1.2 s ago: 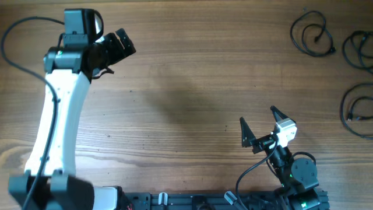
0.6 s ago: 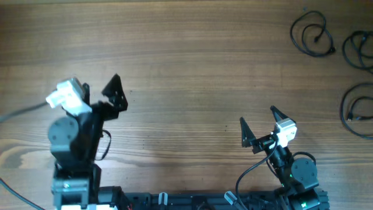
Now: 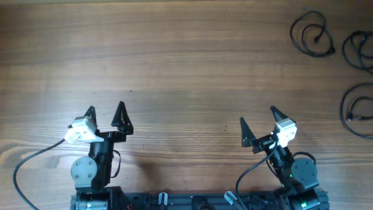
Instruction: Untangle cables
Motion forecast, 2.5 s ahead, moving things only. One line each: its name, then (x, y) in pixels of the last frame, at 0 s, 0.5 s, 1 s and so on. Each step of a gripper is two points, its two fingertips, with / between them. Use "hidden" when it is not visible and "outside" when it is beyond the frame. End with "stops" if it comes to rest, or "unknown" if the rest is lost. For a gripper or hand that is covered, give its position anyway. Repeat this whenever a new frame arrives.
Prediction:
robot's left gripper: (93, 107)/(120, 102) (94, 110)/(121, 105) (97, 114)/(123, 108) stops

